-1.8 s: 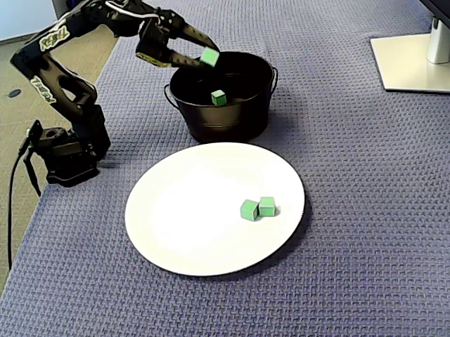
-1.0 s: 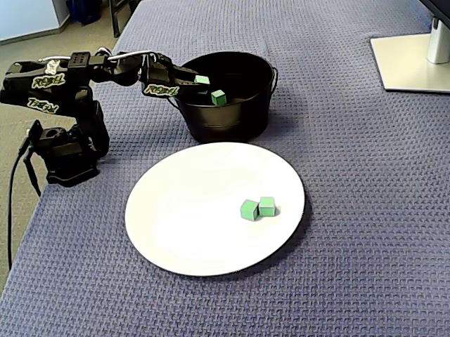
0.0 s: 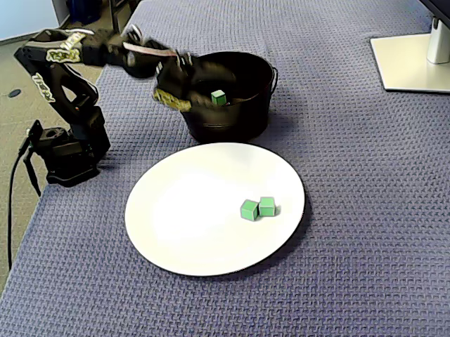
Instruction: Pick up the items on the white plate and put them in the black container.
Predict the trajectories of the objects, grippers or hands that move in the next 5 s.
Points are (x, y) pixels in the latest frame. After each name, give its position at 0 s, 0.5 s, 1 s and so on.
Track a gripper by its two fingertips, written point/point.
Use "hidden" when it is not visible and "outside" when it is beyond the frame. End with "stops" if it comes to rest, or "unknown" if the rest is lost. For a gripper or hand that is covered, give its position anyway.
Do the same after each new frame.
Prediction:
small green cube: (250, 210) (250, 210) (250, 210) (250, 210) (249, 212) (249, 204) (252, 94) hidden (214, 62) (217, 95) (217, 103)
gripper: (233, 116)/(245, 92) (240, 175)/(256, 152) (237, 215)/(256, 192) (240, 227)/(259, 204) (245, 231)/(257, 217) (245, 230)/(247, 228) (255, 96)/(256, 93) outside (219, 60)/(220, 58) (215, 86)/(219, 70) (230, 50)/(234, 33)

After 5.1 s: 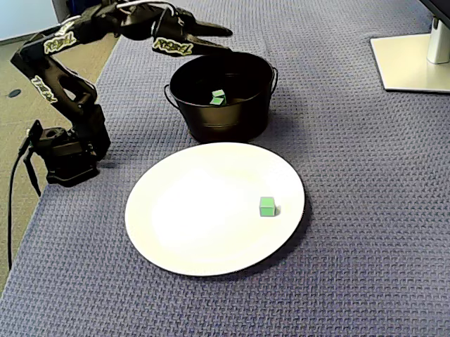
small green cube: (267, 206) (267, 206) (267, 206) (267, 206) (267, 206) (267, 206) (264, 212) (267, 120) hidden (217, 51) hidden
gripper: (236, 53)/(241, 38) (244, 143)/(257, 125) (237, 200)/(253, 179) (257, 209)/(272, 188) (268, 217)/(282, 196) (272, 227)/(279, 217) (272, 226)/(273, 223) (282, 144)/(283, 141) outside (230, 25)/(229, 24) (227, 66)/(224, 59)

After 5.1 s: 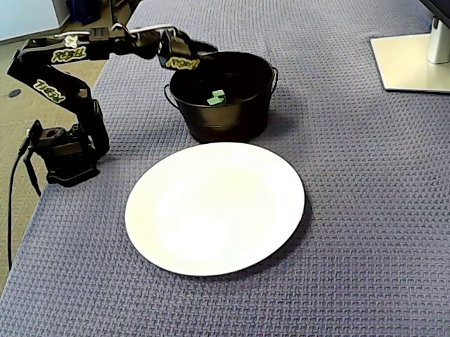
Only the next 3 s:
gripper: (228, 59)/(226, 50) (194, 26)/(194, 20) (169, 147)/(171, 140) (140, 165)/(143, 161) (134, 171)/(138, 165) stops

